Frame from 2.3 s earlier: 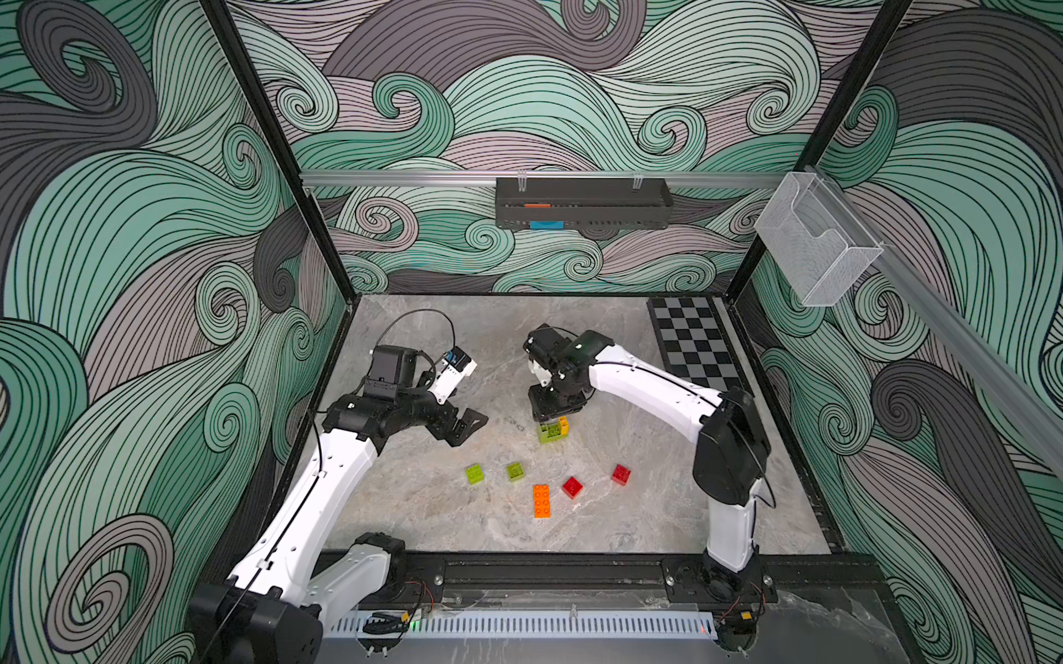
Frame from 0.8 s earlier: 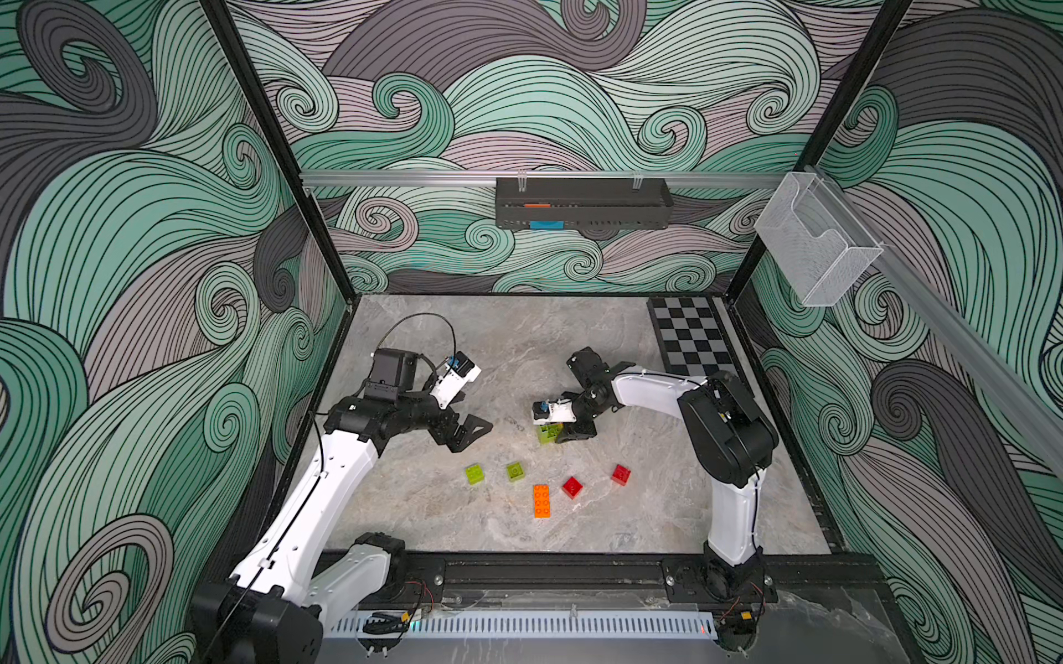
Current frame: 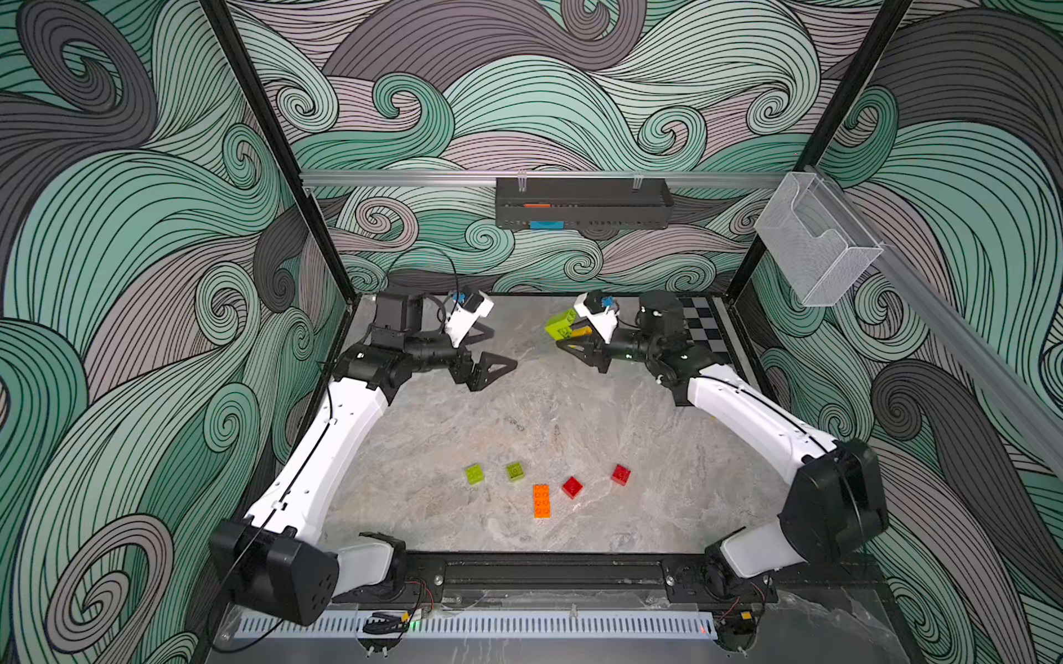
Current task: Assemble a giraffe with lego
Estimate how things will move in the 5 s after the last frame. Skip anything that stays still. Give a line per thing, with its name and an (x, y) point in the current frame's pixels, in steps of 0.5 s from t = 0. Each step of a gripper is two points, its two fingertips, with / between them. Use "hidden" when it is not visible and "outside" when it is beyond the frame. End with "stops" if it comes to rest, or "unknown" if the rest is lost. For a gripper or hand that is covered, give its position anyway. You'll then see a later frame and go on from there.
lime and yellow lego assembly: (566, 325) (577, 311) (569, 312) (565, 313) (561, 314) (545, 390) (553, 413) (551, 423) stops
robot's left gripper: (494, 334)/(515, 364) (541, 301)/(549, 317) (558, 306)/(561, 314) (558, 306)/(560, 311) (550, 306)/(553, 313) (543, 377)/(546, 390) (555, 401)/(555, 415) (555, 412)/(556, 425) (556, 418)/(556, 436) (557, 378)/(564, 422) (486, 385)/(513, 419)
robot's right gripper: (557, 343)/(563, 332) (562, 318)/(564, 312) (551, 322)/(550, 316) (551, 326)/(550, 316) (591, 368)/(600, 351) (635, 380)/(670, 382) (649, 408)/(688, 414) (658, 410)/(699, 418) (657, 411)/(698, 419) (653, 421)/(691, 434) (620, 461)/(657, 472)

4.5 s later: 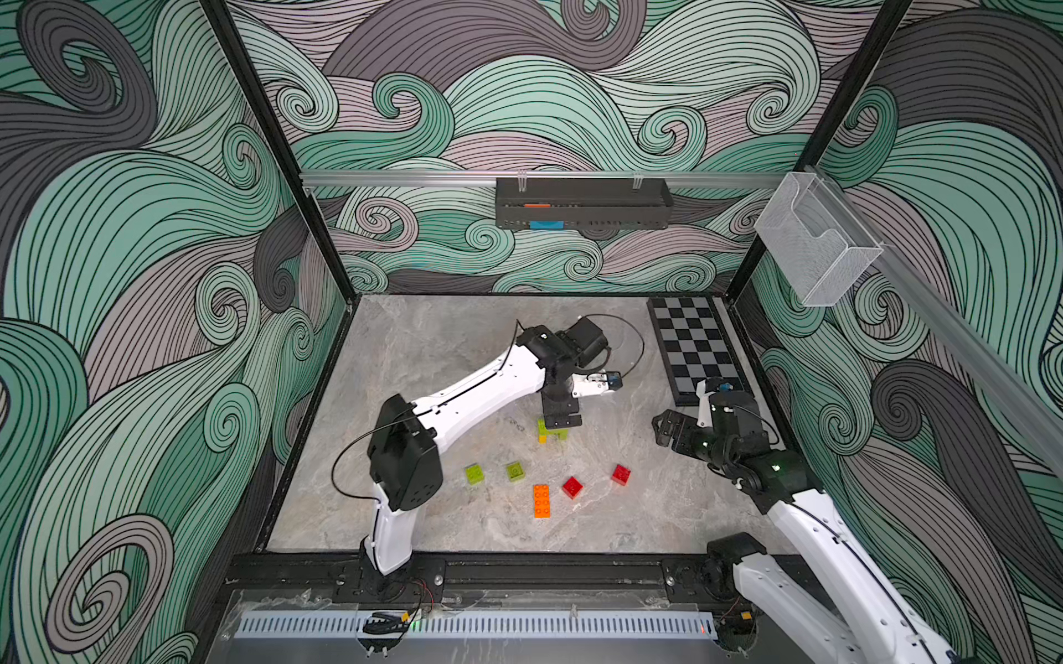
small red lego brick: (621, 475) (621, 475) (621, 475) (621, 475) (617, 444) (601, 376) (577, 344) (569, 345) (567, 347) (559, 373) (551, 400)
robot's left gripper: (557, 378)/(564, 422) (486, 385)/(513, 419) (473, 384)/(503, 406) (473, 382)/(503, 404) (475, 373)/(503, 399) (531, 322)/(541, 357) (561, 325)/(563, 364) (566, 327)/(567, 362) (570, 340)/(570, 353) (552, 353)/(555, 366) (549, 395)/(552, 408)
robot's right gripper: (653, 421)/(691, 434) (620, 461)/(657, 472) (611, 469)/(642, 479) (613, 470)/(633, 476) (617, 445)/(629, 452) (595, 354)/(595, 365) (579, 333)/(572, 344) (568, 337)/(561, 349) (568, 335)/(561, 346) (596, 359)/(593, 376) (593, 401)/(605, 411)

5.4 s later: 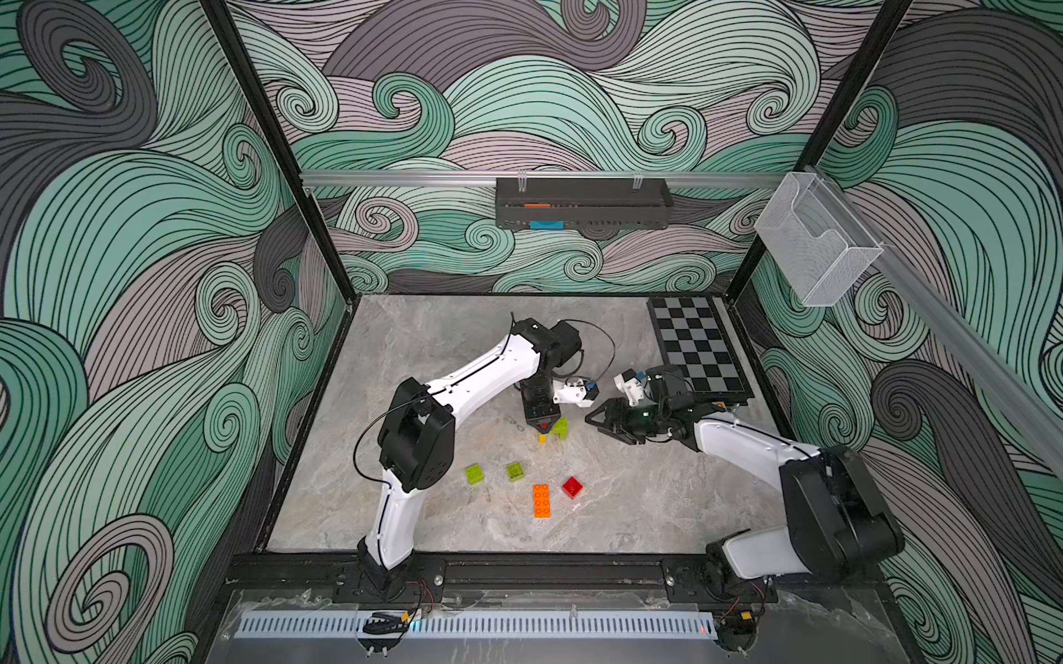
robot's left gripper: (542, 418)/(544, 431) (547, 409)/(549, 422) (545, 411)/(547, 423) (542, 413)/(544, 425) (542, 414)/(545, 426) (543, 416)/(546, 428) (543, 415)/(545, 428) (546, 414)/(548, 427) (546, 412)/(548, 427) (545, 387)/(552, 426) (467, 384)/(496, 413)
robot's right gripper: (586, 419)/(598, 428) (601, 422)/(623, 433) (623, 420)/(651, 427) (627, 424)/(656, 432) (628, 424)/(657, 433) (628, 425)/(657, 434) (628, 425)/(657, 434) (629, 426)/(658, 435) (628, 426)/(656, 435) (628, 425)/(656, 434) (583, 464)/(612, 452)

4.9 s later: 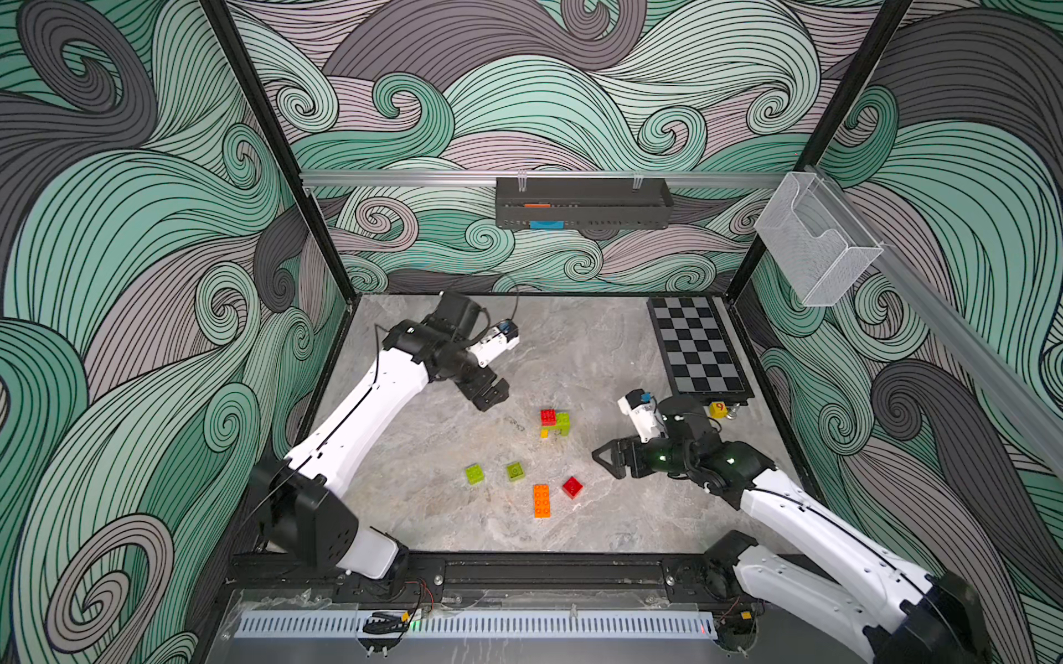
small red lego brick: (571, 486) hidden hidden hidden (579, 408) (574, 353) (564, 342) (560, 342) (561, 341) (555, 356) (551, 400)
robot's left gripper: (480, 366)/(507, 398) (449, 395)/(480, 416) (446, 388)/(478, 407) (444, 387)/(476, 406) (476, 332)/(497, 365) (547, 321)/(551, 364) (558, 317)/(561, 358) (563, 331)/(564, 359) (564, 340)/(563, 349) (554, 353)/(557, 366) (548, 405)/(552, 417)
robot's right gripper: (594, 456)/(621, 448) (557, 489)/(580, 467) (570, 496)/(582, 481) (570, 491)/(579, 480) (581, 401)/(591, 400) (580, 347)/(578, 356) (570, 341)/(563, 351) (567, 342)/(559, 352) (568, 341)/(558, 352) (603, 363)/(595, 387) (620, 396)/(644, 399)

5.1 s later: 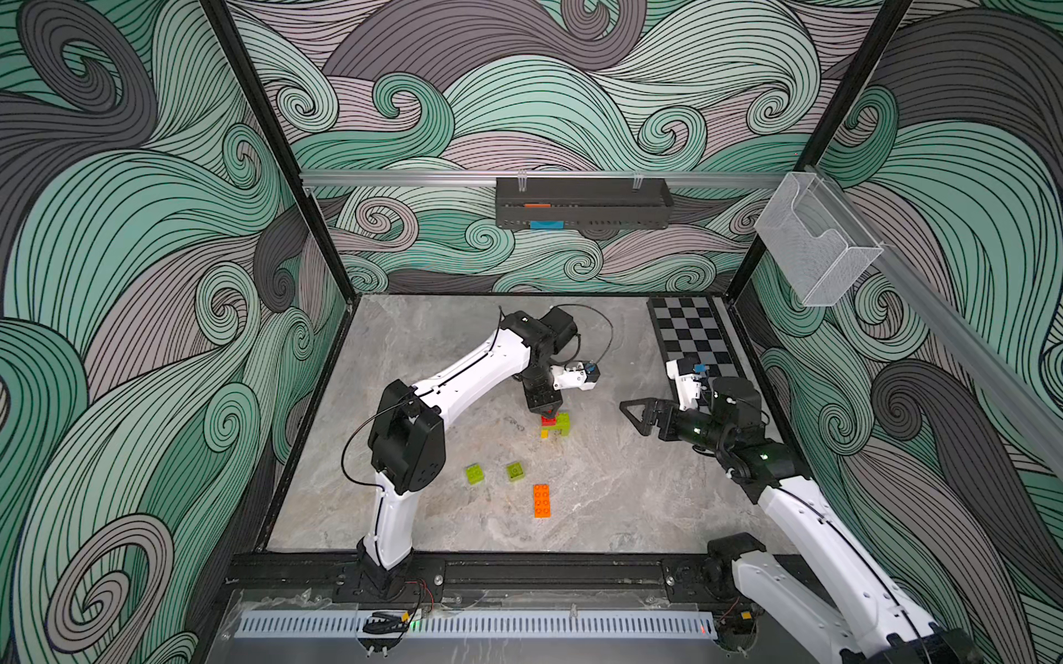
robot's left gripper: (547, 402)/(550, 415) (545, 404)/(548, 416) (547, 405)/(549, 418) (548, 405)/(550, 417) (547, 407)/(548, 419) (547, 407)/(549, 420) (548, 408)/(549, 420) (550, 410)/(551, 422) (549, 409)/(550, 422) (547, 401)/(548, 430) (500, 332)/(518, 372)
robot's right gripper: (621, 405)/(647, 407) (626, 418)/(658, 415) (626, 418)/(657, 416) (626, 418)/(657, 415) (625, 418)/(656, 415) (625, 418)/(656, 416) (624, 418)/(655, 416) (624, 418)/(655, 416) (623, 419)/(655, 417) (623, 419)/(654, 417) (580, 440)/(611, 428)

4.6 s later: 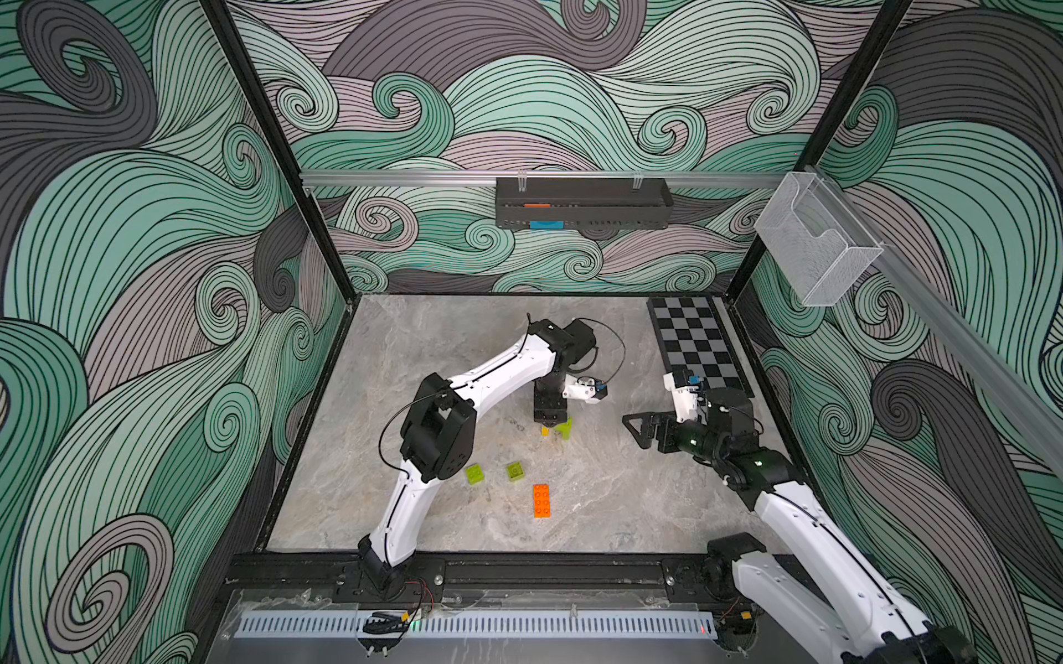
small lime lego brick: (515, 471) (515, 471) hidden hidden hidden hidden hidden (555, 355) (546, 335) stops
robot's left gripper: (548, 392)/(549, 425) (476, 341)/(499, 380) (427, 392)/(461, 414) (427, 381)/(463, 399) (427, 380)/(463, 399) (427, 380)/(463, 399) (439, 369)/(472, 395) (510, 319)/(519, 360) (540, 312)/(544, 351) (546, 316)/(546, 344) (547, 324)/(546, 339)
robot's right gripper: (623, 420)/(654, 417) (560, 447)/(593, 432) (502, 480)/(533, 457) (508, 479)/(532, 463) (507, 477)/(531, 461) (511, 474)/(526, 464) (514, 452)/(527, 446) (549, 343)/(552, 352) (546, 324)/(541, 335) stops

